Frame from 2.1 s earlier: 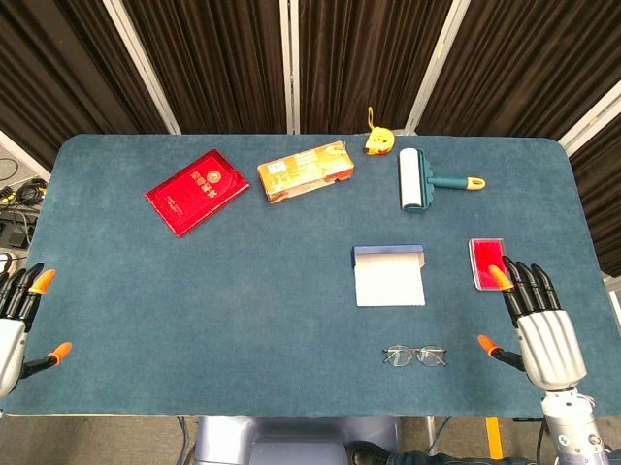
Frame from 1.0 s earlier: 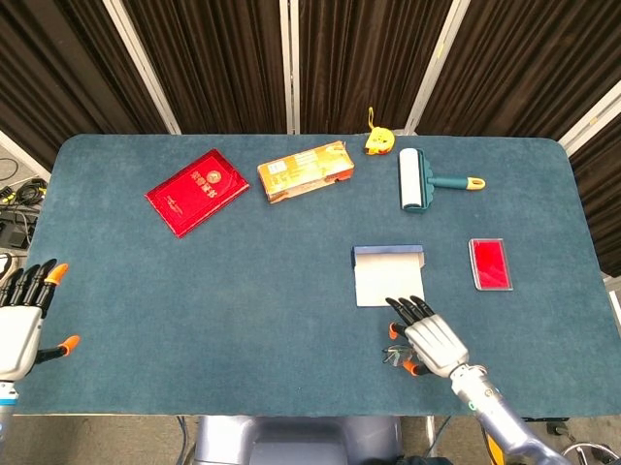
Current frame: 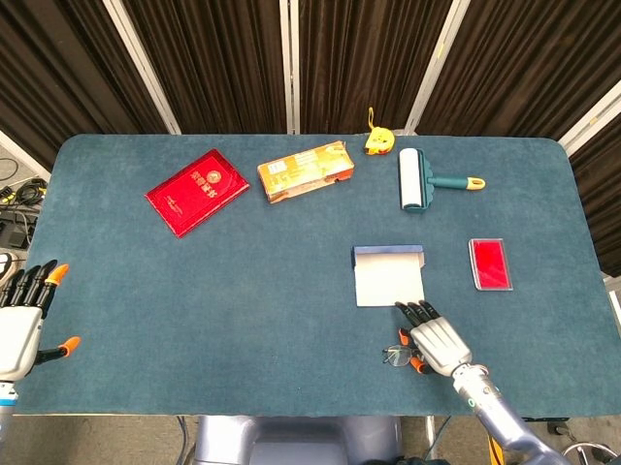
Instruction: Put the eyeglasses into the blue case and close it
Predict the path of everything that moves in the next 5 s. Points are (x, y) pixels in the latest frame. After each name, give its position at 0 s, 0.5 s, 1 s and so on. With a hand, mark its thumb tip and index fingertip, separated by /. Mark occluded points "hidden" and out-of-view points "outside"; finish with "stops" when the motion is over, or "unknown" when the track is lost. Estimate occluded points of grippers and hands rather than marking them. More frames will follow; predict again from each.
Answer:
thin-framed eyeglasses: (414, 356) (414, 356) (411, 349) (400, 320) (391, 283) (389, 272) (386, 268) (386, 268) (387, 266) (388, 261) (388, 261)
left robot hand: (79, 338)/(68, 265) (79, 337)/(68, 265) (79, 337)/(68, 264) (76, 335)/(64, 263) (71, 330)/(55, 258) stops
right robot hand: (410, 358)/(405, 344) (411, 356)/(409, 349) (409, 350)/(408, 345) (399, 322)/(399, 318) (391, 285)/(389, 281) (391, 275)/(382, 254) (391, 277)/(370, 224) (388, 281)/(366, 226) (384, 271)/(364, 216) (386, 263)/(366, 207) (388, 284)/(363, 229)

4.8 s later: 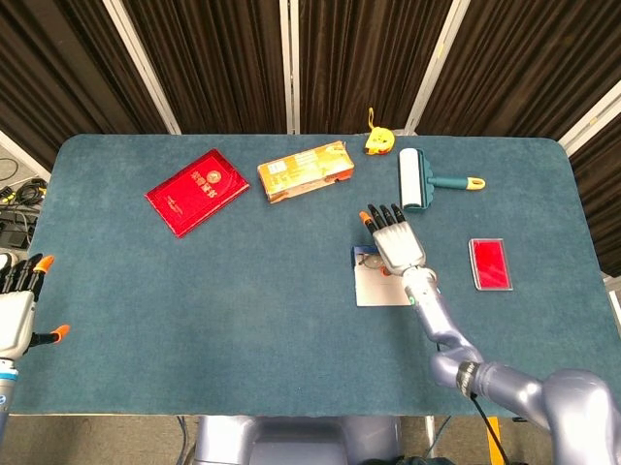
thin-framed eyeglasses: (388, 261) (388, 261) (388, 261) (388, 260) (389, 259) (389, 258) (387, 250) (386, 248) (381, 264) (376, 306) (366, 329)
blue glasses case with white lining: (388, 276) (388, 276) (388, 276) (388, 276) (388, 275) (388, 274) (385, 263) (384, 257) (381, 270) (375, 308) (365, 328)
right robot hand: (383, 268)/(361, 213) (395, 307)/(365, 254) (394, 308)/(363, 256) (394, 308)/(362, 258) (392, 307)/(360, 258) (392, 306)/(367, 266) (390, 294)/(373, 266) (390, 282)/(377, 256) (389, 292)/(379, 275) (386, 319)/(377, 309) (375, 335)/(364, 324)

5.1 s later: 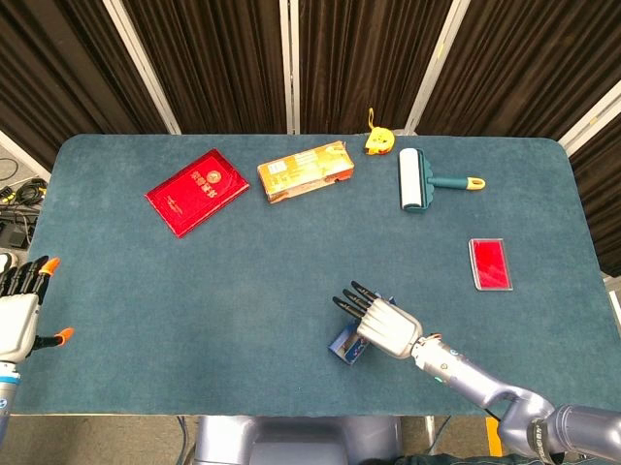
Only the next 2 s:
right robot hand: (372, 336)/(360, 324) (360, 329)/(320, 299) (374, 329)/(330, 302) (364, 337)/(326, 317) (364, 335)/(344, 320)

